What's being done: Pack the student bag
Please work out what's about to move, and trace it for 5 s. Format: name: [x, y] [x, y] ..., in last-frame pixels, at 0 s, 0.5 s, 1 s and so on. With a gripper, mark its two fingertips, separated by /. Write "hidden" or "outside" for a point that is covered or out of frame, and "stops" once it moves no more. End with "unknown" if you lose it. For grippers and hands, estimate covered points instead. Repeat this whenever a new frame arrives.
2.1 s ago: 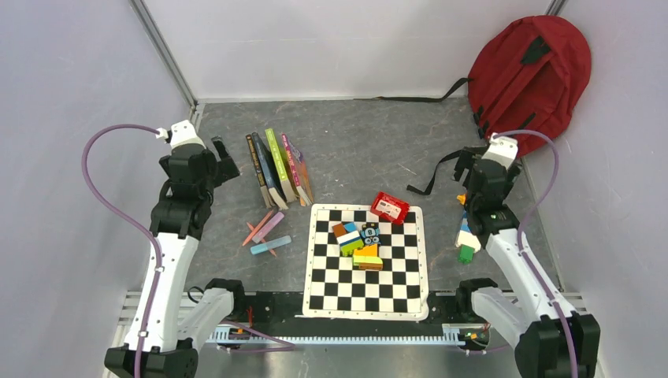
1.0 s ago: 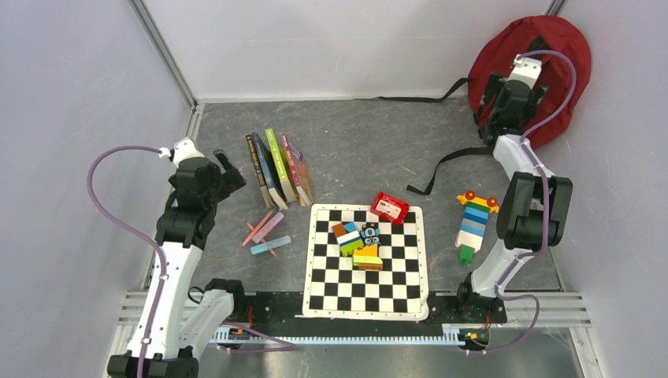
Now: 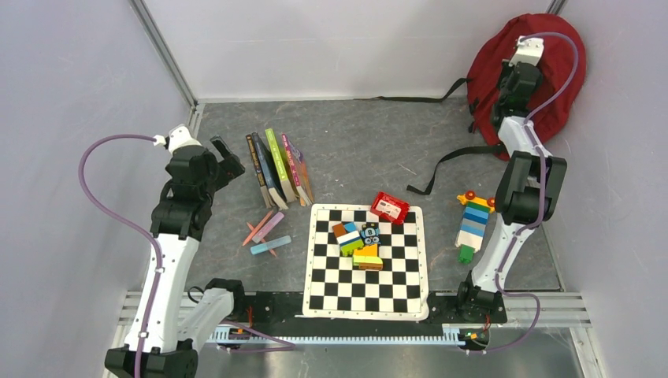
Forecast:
red backpack: [525, 81] [470, 104] [452, 122] [443, 125] [443, 125] [438, 127] [421, 135] [409, 141] stops
robot's left gripper: [207, 174]/[235, 158] [211, 168]/[240, 154] [215, 170]/[244, 159] [224, 162]/[253, 151] [226, 160]/[254, 149] [224, 164]/[253, 152] [228, 167]/[256, 157] [290, 159]/[318, 159] [316, 149]/[344, 152] [312, 150]/[340, 152] [310, 150]/[338, 152]
robot's right gripper: [511, 68]/[511, 68] [427, 98]/[427, 98] [388, 131]/[404, 125] [402, 131]/[428, 125] [393, 142]/[412, 132] [390, 148]/[390, 148] [355, 156]/[368, 147] [410, 147]/[427, 145] [419, 180]/[423, 181] [422, 173]/[430, 176] [417, 171]/[423, 174]

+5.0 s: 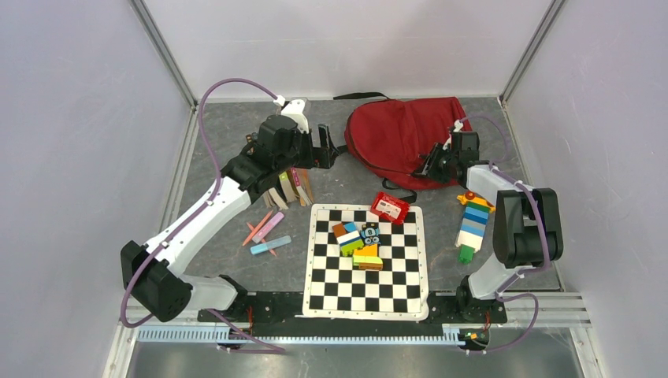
robot's left gripper: [309, 150]/[337, 152] [309, 149]/[337, 151] [308, 150]/[337, 152] [310, 150]/[338, 152] [314, 152]/[342, 154] [314, 155]/[341, 157] [314, 155]/[341, 157] [320, 141]/[348, 140] [332, 146]/[355, 140] [352, 149]/[356, 148] [357, 150]/[357, 150]
robot's right gripper: [416, 172]/[422, 175] [417, 175]/[419, 177] [410, 170]/[410, 170] [382, 157]/[382, 157] [402, 152]/[416, 154] [410, 166]/[422, 163] [412, 178]/[420, 174] [412, 179]/[418, 177] [416, 174]/[416, 174] [405, 174]/[405, 174] [380, 157]/[380, 157]

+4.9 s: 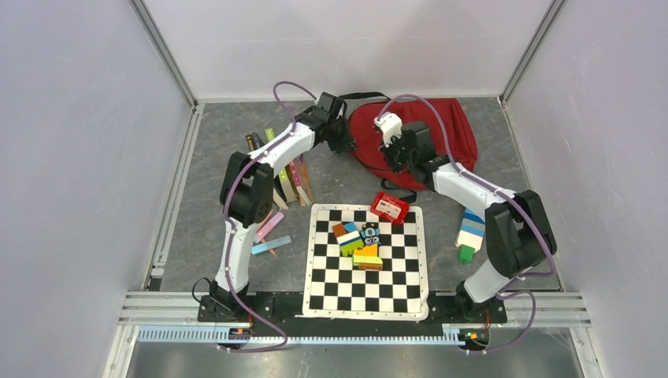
robot's left gripper: [356, 149]/[356, 149] [357, 151]/[357, 151] [357, 150]/[357, 150] [357, 151]/[357, 151] [357, 151]/[357, 151] [356, 152]/[356, 152] [344, 153]/[361, 144] [337, 157]/[360, 153] [346, 165]/[366, 167] [344, 169]/[364, 173] [345, 175]/[365, 178]
robot's right gripper: [384, 158]/[384, 158] [372, 157]/[376, 155] [390, 168]/[399, 163] [389, 169]/[393, 166] [389, 170]/[389, 170] [354, 175]/[354, 175] [349, 167]/[360, 156] [390, 150]/[410, 142] [461, 169]/[488, 170] [467, 176]/[469, 176] [467, 143]/[467, 143]

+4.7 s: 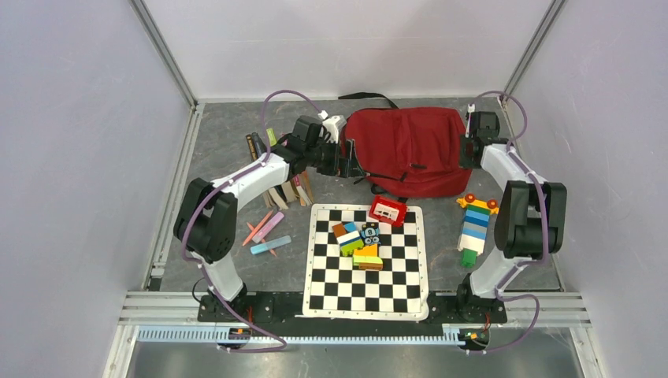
red backpack: [407, 150] [407, 140] [407, 138] [407, 138] [413, 134] [415, 134] [414, 135] [414, 135] [414, 135] [410, 139] [404, 143]
robot's left gripper: [344, 171]/[364, 175] [353, 177]/[370, 180] [367, 182]/[379, 184] [377, 184]/[377, 184] [357, 169]/[357, 169] [353, 152]/[353, 152] [356, 148]/[356, 148] [355, 144]/[355, 144] [356, 143]/[356, 143] [352, 142]/[352, 142] [338, 133]/[338, 133]
robot's right gripper: [467, 165]/[467, 165] [466, 134]/[466, 134] [464, 134]/[464, 134] [465, 134]/[465, 134] [484, 136]/[484, 136] [484, 126]/[501, 126] [436, 123]/[456, 117] [364, 146]/[377, 134] [362, 147]/[366, 143] [364, 146]/[364, 146] [369, 149]/[369, 149]

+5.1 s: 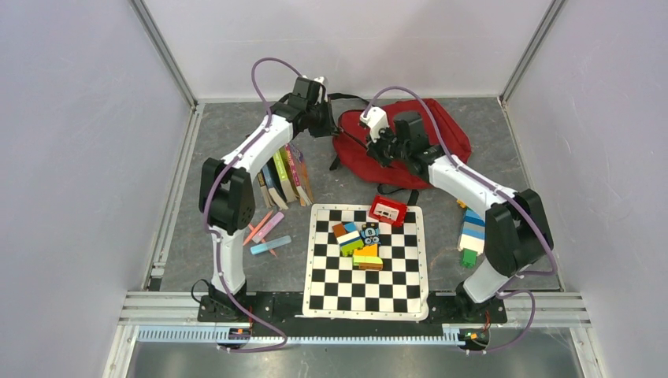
robot's left gripper: [336, 132]/[336, 132] [321, 131]/[321, 131] [321, 127]/[328, 126] [309, 122]/[329, 117] [315, 142]/[333, 136] [318, 142]/[336, 136] [322, 145]/[339, 139] [333, 153]/[333, 153] [334, 141]/[334, 141] [339, 147]/[339, 147] [344, 146]/[344, 146]
robot's right gripper: [368, 152]/[368, 152] [371, 164]/[371, 164] [369, 174]/[379, 163] [354, 165]/[367, 154] [353, 169]/[359, 164] [355, 167]/[355, 167] [374, 141]/[374, 141] [380, 138]/[380, 138] [443, 126]/[443, 126] [436, 140]/[446, 140] [394, 116]/[410, 104]

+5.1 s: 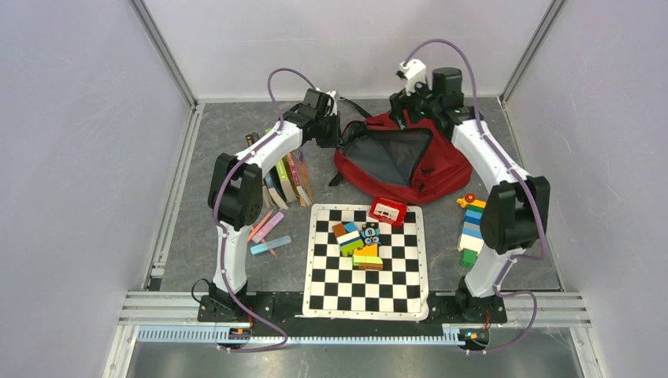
robot's left gripper: [345, 146]/[345, 146] [345, 146]/[345, 146] [344, 145]/[344, 145] [338, 141]/[338, 141] [340, 133]/[342, 133] [322, 118]/[346, 115] [289, 126]/[317, 123] [286, 147]/[305, 144] [287, 151]/[302, 148] [289, 154]/[300, 152] [290, 158]/[302, 156]
robot's right gripper: [390, 116]/[406, 103] [379, 139]/[392, 124] [406, 119]/[406, 119] [455, 118]/[455, 118] [452, 132]/[452, 132] [442, 120]/[465, 118] [444, 102]/[468, 99] [438, 116]/[459, 114] stops

